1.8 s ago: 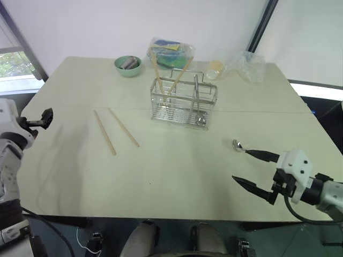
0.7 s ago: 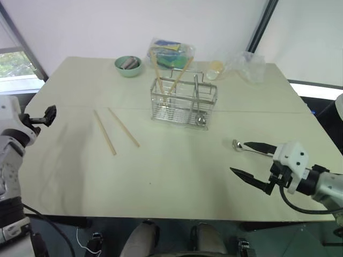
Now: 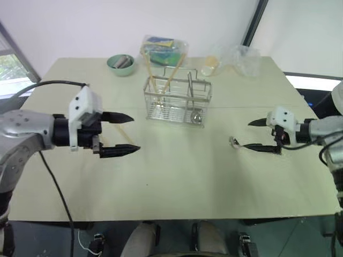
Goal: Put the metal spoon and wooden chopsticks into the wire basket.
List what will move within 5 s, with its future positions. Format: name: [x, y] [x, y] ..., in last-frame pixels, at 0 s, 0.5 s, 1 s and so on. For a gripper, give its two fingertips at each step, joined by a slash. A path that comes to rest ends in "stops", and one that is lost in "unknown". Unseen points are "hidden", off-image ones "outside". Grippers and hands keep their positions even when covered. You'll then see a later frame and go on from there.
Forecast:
metal spoon: [255, 147] [253, 147] [252, 147] [235, 122] [208, 80] [190, 76] [188, 91] [190, 96] [192, 96] stops
wooden chopstick: [99, 134] [97, 135] [97, 135] [96, 136] [96, 136] [95, 137] [95, 137] [98, 135] [100, 134] [97, 122] [89, 62]
left gripper: [135, 119]/[141, 147] [139, 118]/[145, 147] [139, 109]/[147, 138] [137, 99]/[147, 128] [134, 90]/[145, 118] [122, 81]/[136, 104] [73, 71]/[96, 74] [67, 91]/[88, 90] [85, 117]/[96, 118] [87, 103]/[90, 104] [67, 34]/[70, 34]
right gripper: [248, 125]/[242, 146] [247, 132]/[244, 150] [246, 142]/[245, 149] [230, 121]/[229, 123] [205, 78]/[203, 81] [196, 57]/[188, 64] [209, 58]/[198, 81] [210, 91]/[203, 121] [208, 123]/[203, 152] [212, 119]/[204, 146] [214, 117]/[206, 141]

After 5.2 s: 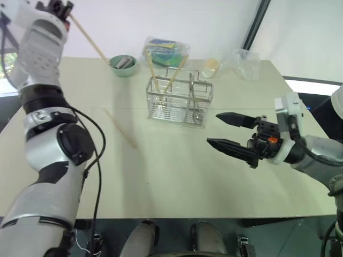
wooden chopstick: [85, 34] [139, 38] [154, 62] [153, 84] [153, 83] [153, 82] [155, 81] stops
wooden chopstick: [120, 128] [119, 128] [120, 128] [119, 128] [119, 128] [119, 128] [119, 129] [117, 93] [118, 21] [156, 40] [161, 47]
left gripper: [57, 1]/[61, 1] [131, 3]/[134, 3] [151, 14]/[165, 15] [142, 35]/[167, 36] [126, 68]/[145, 68] [110, 100]/[124, 100] [108, 112]/[116, 111] [105, 75]/[108, 75] [96, 0]/[99, 0] [154, 1]/[158, 1] [157, 18]/[163, 19]
right gripper: [215, 116]/[206, 139] [223, 117]/[210, 139] [227, 112]/[214, 133] [226, 109]/[212, 131] [218, 112]/[205, 134] [210, 115]/[198, 138] [211, 116]/[199, 139] [214, 115]/[202, 138] [218, 115]/[205, 138] [223, 116]/[209, 137] [228, 115]/[213, 135]

